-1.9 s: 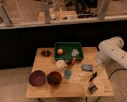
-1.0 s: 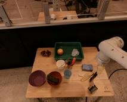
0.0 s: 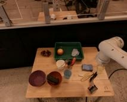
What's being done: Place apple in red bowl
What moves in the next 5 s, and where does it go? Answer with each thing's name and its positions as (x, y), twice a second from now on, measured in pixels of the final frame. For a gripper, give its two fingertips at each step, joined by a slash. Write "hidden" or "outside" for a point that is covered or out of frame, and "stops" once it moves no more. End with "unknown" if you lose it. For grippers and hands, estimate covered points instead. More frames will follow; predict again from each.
robot's right gripper: (98, 74)/(94, 60) (98, 74)/(94, 60) (98, 74)/(94, 60) (98, 74)/(94, 60) (97, 73)/(94, 59) (92, 63)/(88, 50) (88, 57)/(85, 45) (88, 57)/(85, 45) (77, 56)/(75, 43) (68, 55)/(68, 44) (66, 54)/(66, 44)

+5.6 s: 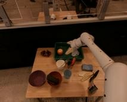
red-yellow apple: (60, 52) (60, 52) (60, 52) (60, 52) (60, 52) (60, 52) (60, 52) (60, 53) (60, 56) (60, 59) (58, 63)
robot's right gripper: (66, 54)/(67, 44) (64, 54)/(66, 45) (64, 54)/(66, 44) (64, 54)/(66, 45) (63, 56)/(64, 47) (61, 57)/(62, 48) (60, 55)/(60, 51) (61, 53)/(61, 52) (62, 56)/(62, 55) (61, 59)/(61, 58) (58, 61)/(58, 61)

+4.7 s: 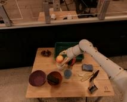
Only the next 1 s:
red-yellow apple: (60, 59) (57, 66) (56, 73)
robot's right gripper: (60, 59)/(60, 58) (57, 65)/(57, 64) (57, 72)/(56, 71)

